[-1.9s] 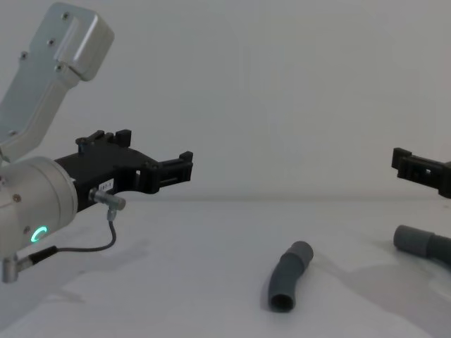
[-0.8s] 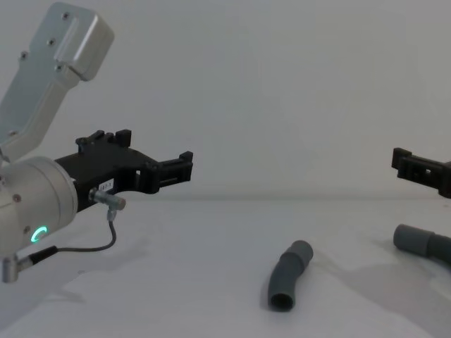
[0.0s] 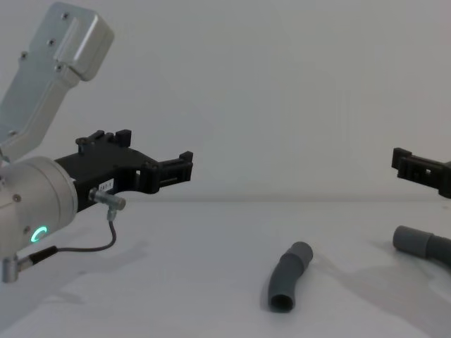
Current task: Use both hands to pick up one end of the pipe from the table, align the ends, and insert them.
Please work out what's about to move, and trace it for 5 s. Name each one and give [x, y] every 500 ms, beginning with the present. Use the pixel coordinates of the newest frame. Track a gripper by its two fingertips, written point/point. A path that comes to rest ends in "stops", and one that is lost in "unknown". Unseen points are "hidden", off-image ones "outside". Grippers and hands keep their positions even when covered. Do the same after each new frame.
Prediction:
left gripper: [187, 164]/[125, 139] [187, 163]/[125, 139] [216, 153]/[159, 138] [245, 143]/[192, 137] [308, 148]/[256, 142] [340, 164]/[289, 156] [338, 179]/[291, 168] [334, 201]/[289, 188] [330, 224]/[288, 209] [326, 241]/[286, 226] [324, 253]/[286, 237]

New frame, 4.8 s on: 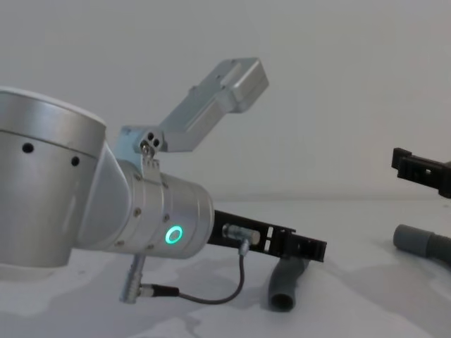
left gripper: [323, 251]/[285, 236] [325, 254]/[288, 239] [327, 257]/[291, 242] [326, 257]/[290, 241] [326, 262]/[290, 245] [327, 269]/[291, 251] [328, 275]/[293, 257] [324, 276]/[295, 261] [314, 273]/[300, 265] [310, 273]/[302, 266] [310, 273]/[302, 266]
right gripper: [395, 158]/[450, 144] [395, 158]/[450, 144] [395, 158]/[450, 144] [395, 158]/[450, 144] [395, 158]/[450, 144] [395, 158]/[450, 144] [395, 158]/[450, 144] [395, 158]/[450, 144] [395, 158]/[450, 144] [395, 158]/[450, 144] [396, 182]/[450, 167]

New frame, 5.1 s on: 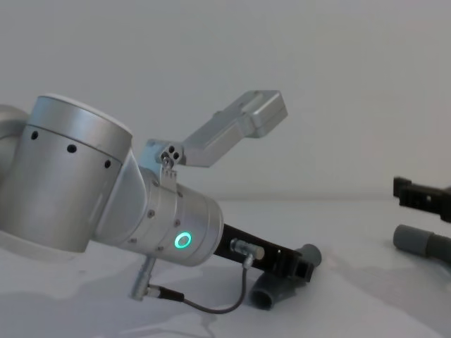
gray hose with white connector: [286, 275] [286, 275] [286, 275] [286, 275] [286, 275] [286, 275] [286, 275] [287, 272] [286, 255] [275, 234] [261, 225]
gray hose with socket end: [434, 247] [434, 247] [434, 247] [434, 247] [433, 248] [432, 248] [431, 249] [429, 249] [423, 234] [426, 190] [436, 163]
left gripper: [310, 273]/[302, 266] [310, 273]/[302, 266] [310, 273]/[302, 266] [310, 273]/[302, 266] [310, 273]/[302, 266] [310, 273]/[302, 266] [310, 273]/[302, 266] [311, 270]/[302, 264] [310, 253]/[301, 247] [299, 235]/[291, 228] [284, 230]/[278, 220]
right gripper: [396, 187]/[450, 173] [403, 226]/[450, 211] [408, 243]/[450, 228] [411, 247]/[450, 232] [412, 250]/[450, 235] [416, 251]/[448, 239] [425, 249]/[442, 244] [422, 249]/[440, 244] [415, 234]/[434, 229] [424, 192]/[441, 188] [444, 168]/[450, 165]

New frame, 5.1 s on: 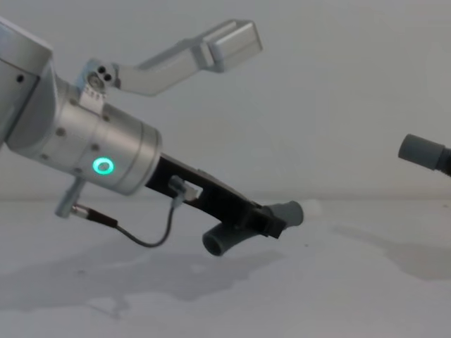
gray hose with white connector: [259, 223] [264, 203] [278, 199] [286, 200] [287, 203] [289, 206] [293, 210] [295, 212] [295, 212] [299, 211] [300, 210]
gray hose with socket end: [438, 158] [437, 164] [438, 176] [439, 185] [439, 189] [438, 197] [437, 209] [437, 218] [434, 221] [431, 223] [430, 223]
left gripper: [281, 230]/[275, 219] [283, 211]/[279, 199] [294, 209]/[288, 192] [300, 213]/[294, 192] [301, 216]/[295, 194] [303, 219]/[297, 197] [306, 224]/[300, 200] [307, 226]/[302, 201] [308, 226]/[302, 201] [311, 225]/[304, 200] [312, 224]/[305, 200]
right gripper: [448, 165]/[450, 162] outside outside outside outside outside outside outside outside [450, 226]/[450, 215] [448, 226]/[450, 215]

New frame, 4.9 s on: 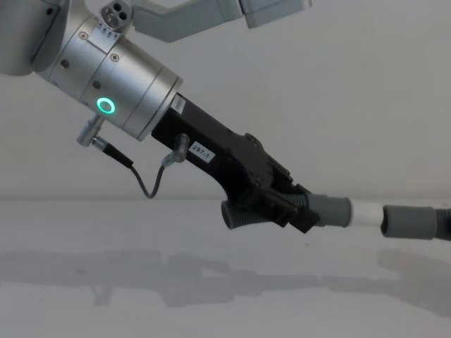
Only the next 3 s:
gray hose with socket end: [430, 223] [430, 223] [429, 220] [429, 217] [427, 215] stops
right gripper: [448, 226]/[450, 215] [448, 226]/[450, 215] [447, 223]/[450, 212] [445, 220]/[450, 209] [443, 218]/[450, 207] [441, 218]/[448, 206] [438, 217]/[445, 205]

